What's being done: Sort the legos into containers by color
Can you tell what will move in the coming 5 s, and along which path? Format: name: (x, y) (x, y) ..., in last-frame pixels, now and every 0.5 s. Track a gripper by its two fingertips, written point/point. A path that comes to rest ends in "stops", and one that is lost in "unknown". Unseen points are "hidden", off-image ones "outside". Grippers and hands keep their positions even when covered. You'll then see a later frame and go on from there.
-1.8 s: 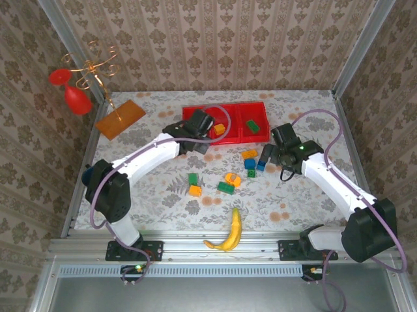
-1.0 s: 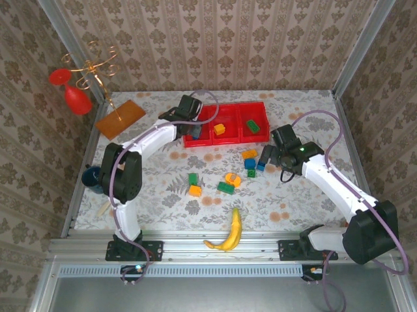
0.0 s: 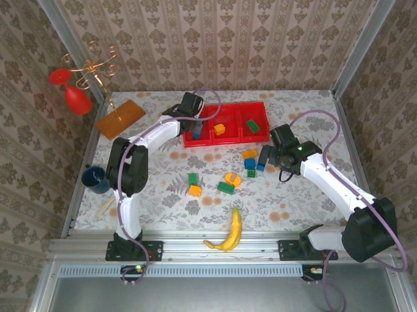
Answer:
robot's left gripper: (190, 122)/(198, 124) (188, 119)/(200, 123) (182, 112)/(201, 118) (167, 123)/(190, 128) (149, 143)/(174, 143) (144, 155)/(168, 153) (141, 157)/(165, 154) (141, 158)/(165, 154) stops
robot's right gripper: (266, 157)/(290, 165) (262, 159)/(286, 165) (257, 158)/(281, 163) (246, 154)/(269, 156) (243, 153)/(266, 152) (243, 153)/(266, 150) (242, 156)/(263, 151) (240, 156)/(260, 152) (239, 159)/(257, 154) (238, 158)/(253, 155) (237, 158)/(250, 155)

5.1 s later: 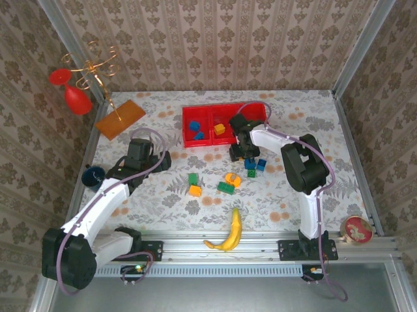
long orange lego brick: (244, 155) hidden hidden hidden (227, 133) stops
robot's left gripper: (141, 160)/(164, 157) (140, 161)/(164, 157) (141, 161)/(164, 157) (140, 161)/(163, 156) (141, 161)/(164, 157) (141, 161)/(164, 157) (142, 161)/(165, 157) (146, 161)/(169, 156) (151, 160)/(173, 156) stops
robot's right gripper: (237, 158)/(249, 156) (234, 150)/(248, 147) (227, 130)/(241, 128) (221, 123)/(234, 121) (217, 121)/(235, 118) (224, 122)/(243, 119) (241, 138)/(262, 138) (256, 163)/(272, 167) (249, 170)/(264, 174) (245, 170)/(259, 174) (245, 173)/(258, 176)

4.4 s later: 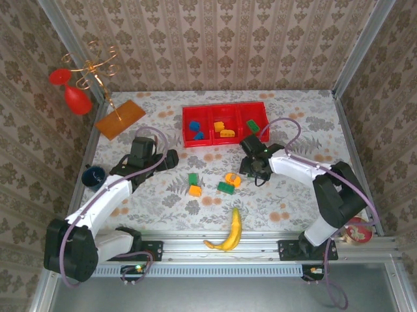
small green lego brick: (251, 173) hidden hidden hidden hidden hidden hidden hidden hidden hidden (248, 133)
robot's right gripper: (246, 171)/(260, 174) (245, 173)/(258, 176) (245, 173)/(257, 175) (249, 174)/(256, 175) (249, 173)/(256, 174) (251, 169)/(257, 170) (250, 160)/(257, 161) (253, 139)/(260, 140) (253, 122)/(260, 123) (249, 122)/(255, 123) (247, 121)/(256, 122)

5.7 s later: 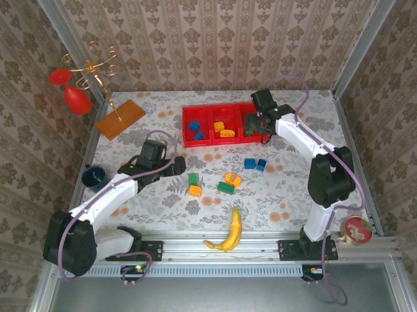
robot's left gripper: (159, 166)/(181, 163) (171, 177)/(194, 177) (181, 187)/(201, 190) (184, 189)/(201, 192) (187, 191)/(199, 194) (188, 192)/(198, 194) (190, 184)/(199, 186) (201, 153)/(211, 156) (212, 125)/(221, 128) (218, 114)/(227, 116) (220, 113)/(229, 116)
robot's right gripper: (250, 125)/(267, 127) (254, 142)/(278, 146) (259, 146)/(282, 152) (259, 146)/(283, 152) (259, 146)/(283, 152) (260, 148)/(283, 154) (262, 156)/(285, 163) (262, 155)/(285, 163) (260, 156)/(283, 164) stops

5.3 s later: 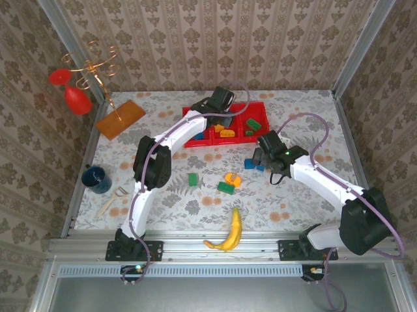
robot's left gripper: (219, 113)/(229, 117) (216, 111)/(231, 117) (184, 109)/(208, 114) (153, 143)/(177, 143) (144, 155)/(168, 152) (142, 160)/(166, 156) (142, 160)/(166, 156) (143, 161)/(166, 157) (143, 161)/(167, 156) (144, 162)/(167, 157) (146, 163)/(169, 159)
robot's right gripper: (260, 158)/(283, 165) (261, 158)/(284, 165) (262, 160)/(285, 167) (261, 162)/(283, 169) (257, 161)/(275, 166) (259, 164)/(271, 167) (260, 165)/(267, 166) (262, 159)/(268, 161) (244, 140)/(251, 141) (218, 123)/(224, 123) (197, 117)/(203, 117)

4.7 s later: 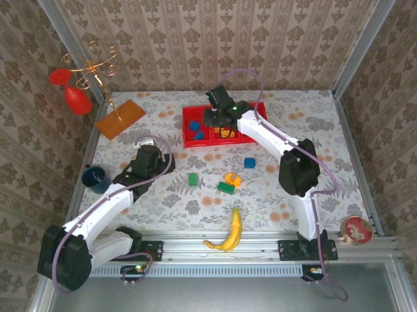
robot's left gripper: (144, 162)/(168, 157) (147, 163)/(170, 159) (148, 162)/(171, 158) (148, 162)/(171, 158) (149, 161)/(172, 157) (150, 160)/(173, 156) (155, 159)/(178, 156) (159, 158)/(182, 155) stops
robot's right gripper: (208, 120)/(214, 120) (194, 117)/(200, 116) (193, 118)/(199, 117) (191, 118)/(203, 115) (196, 115)/(212, 112) (222, 133)/(242, 133) (250, 152)/(273, 156) (245, 160)/(265, 163) (241, 161)/(260, 163) (243, 163)/(256, 164) (245, 162)/(254, 163)

